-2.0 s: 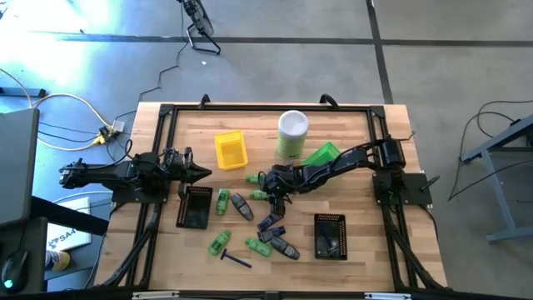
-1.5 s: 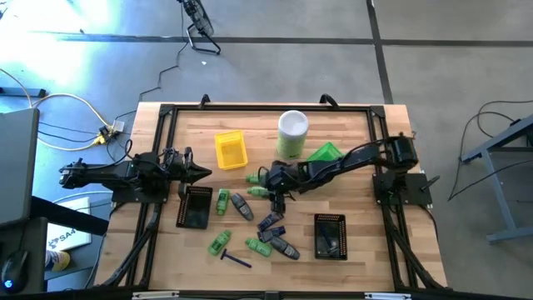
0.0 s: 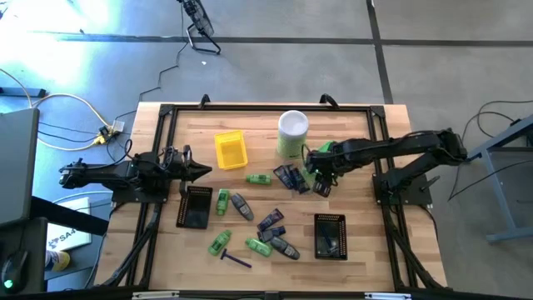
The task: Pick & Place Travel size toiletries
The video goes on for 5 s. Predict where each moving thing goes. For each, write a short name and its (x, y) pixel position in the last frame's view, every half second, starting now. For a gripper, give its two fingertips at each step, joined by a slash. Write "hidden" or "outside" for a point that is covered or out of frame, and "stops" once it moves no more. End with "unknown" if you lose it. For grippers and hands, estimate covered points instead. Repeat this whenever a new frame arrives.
small green bottle: (309, 176) (318, 168) hidden hidden hidden (329, 166) (329, 166) hidden hidden (329, 166) (329, 166)
robot's right gripper: (321, 176)/(324, 168) (326, 165)/(329, 157) (333, 171)/(336, 164) (330, 168)/(335, 159) (329, 168)/(334, 158) (311, 168)/(314, 163) (286, 165)/(287, 163) (300, 165)/(300, 165) (311, 166)/(311, 166) (321, 159)/(321, 159) (338, 145)/(338, 145)

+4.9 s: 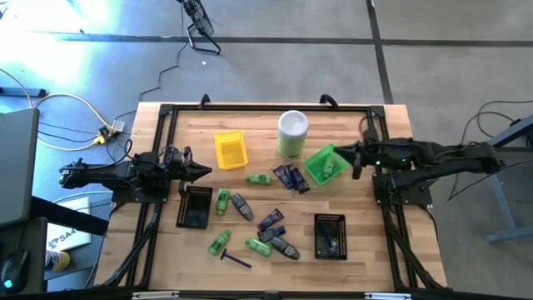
robot's left gripper: (212, 171)/(212, 171) (212, 170)/(212, 170) (212, 164)/(212, 164) (210, 160)/(210, 160) (211, 156)/(211, 156) (228, 160)/(228, 160) (241, 163)/(241, 164) (244, 166)/(244, 167) (243, 162)/(246, 171) (242, 159)/(247, 174) (248, 172)/(249, 187)

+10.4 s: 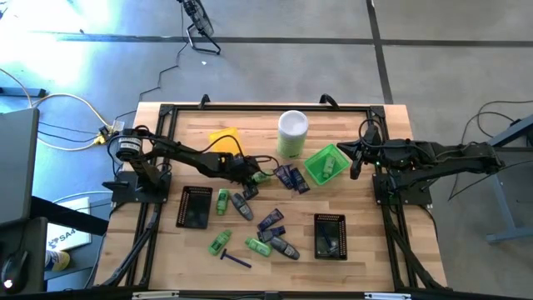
small green bottle: (258, 177) (262, 173) (270, 159) (268, 145) (267, 141) (267, 141) (268, 143) stops
robot's left gripper: (255, 178)/(258, 186) (259, 172)/(262, 180) (268, 157)/(271, 166) (270, 142)/(271, 152) (268, 140)/(269, 151) (268, 141)/(269, 151) (268, 144)/(269, 154) stops
robot's right gripper: (336, 145)/(336, 145) (336, 145)/(336, 145) (336, 145)/(336, 145) (326, 142)/(326, 142) (302, 146)/(302, 145) (288, 150)/(290, 138) (270, 158)/(272, 139) (262, 155)/(264, 135) (262, 150)/(264, 138) stops

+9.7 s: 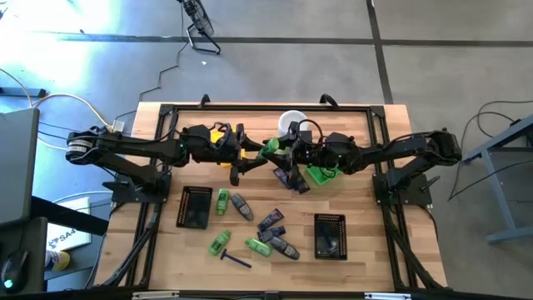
small green bottle: (268, 149) (268, 150) (268, 151) (268, 149) (269, 149) (273, 148) (293, 146) (312, 153) (320, 165) (325, 172) (327, 173)
robot's left gripper: (269, 151)/(268, 162) (269, 153)/(268, 165) (270, 156)/(266, 172) (270, 148)/(268, 170) (270, 148)/(268, 170) (262, 139)/(263, 160) (254, 137)/(256, 158) stops
robot's right gripper: (262, 152)/(263, 142) (262, 152)/(263, 142) (262, 153)/(263, 143) (262, 152)/(263, 142) (262, 152)/(263, 142) (265, 149)/(267, 140) (288, 144)/(292, 136) (308, 156)/(313, 149) (313, 166)/(318, 159) stops

